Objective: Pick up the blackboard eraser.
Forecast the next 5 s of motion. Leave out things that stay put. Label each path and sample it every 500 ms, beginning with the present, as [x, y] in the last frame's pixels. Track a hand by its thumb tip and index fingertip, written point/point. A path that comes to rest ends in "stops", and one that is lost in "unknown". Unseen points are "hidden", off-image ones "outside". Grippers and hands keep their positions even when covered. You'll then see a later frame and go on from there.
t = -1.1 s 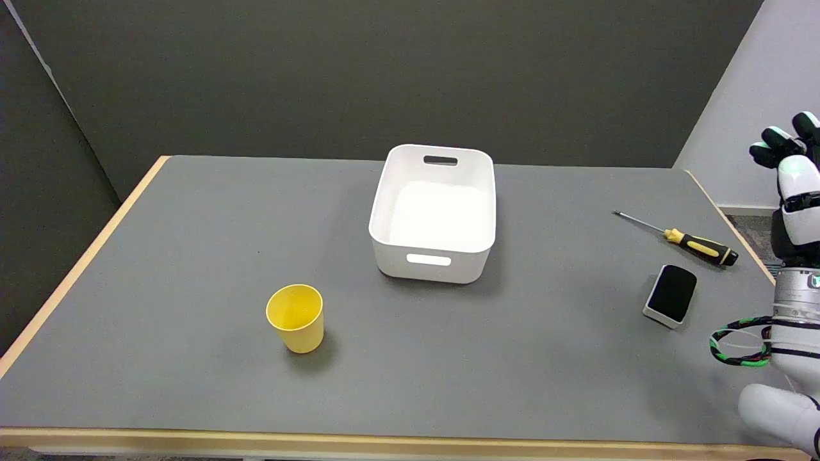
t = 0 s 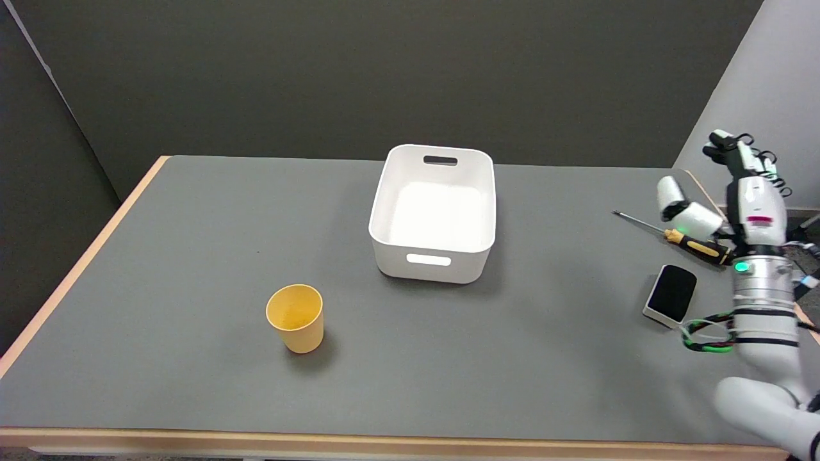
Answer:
black and white blackboard eraser: [670, 296] [670, 296] [670, 296] [670, 296] [670, 296] [670, 296] [658, 294] [655, 284] [643, 273] stops
white five-fingered robot hand: [666, 181]/[709, 146] [636, 187]/[705, 152] [623, 241]/[707, 218] [617, 265]/[702, 249] [612, 280]/[695, 270] [612, 286]/[694, 276] [618, 293]/[687, 274] [625, 293]/[680, 268] [610, 266]/[675, 241] [602, 247]/[676, 223] [607, 254]/[675, 236]

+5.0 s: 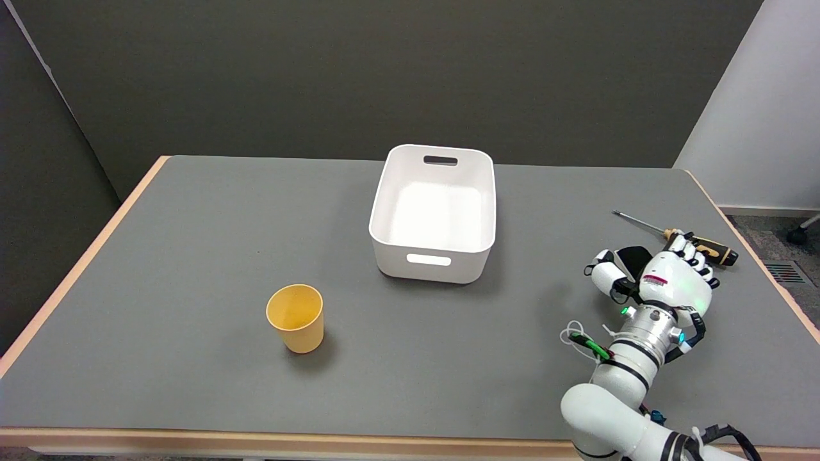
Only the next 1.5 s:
robot's hand: [662, 270] [659, 274] [650, 283] [646, 281]

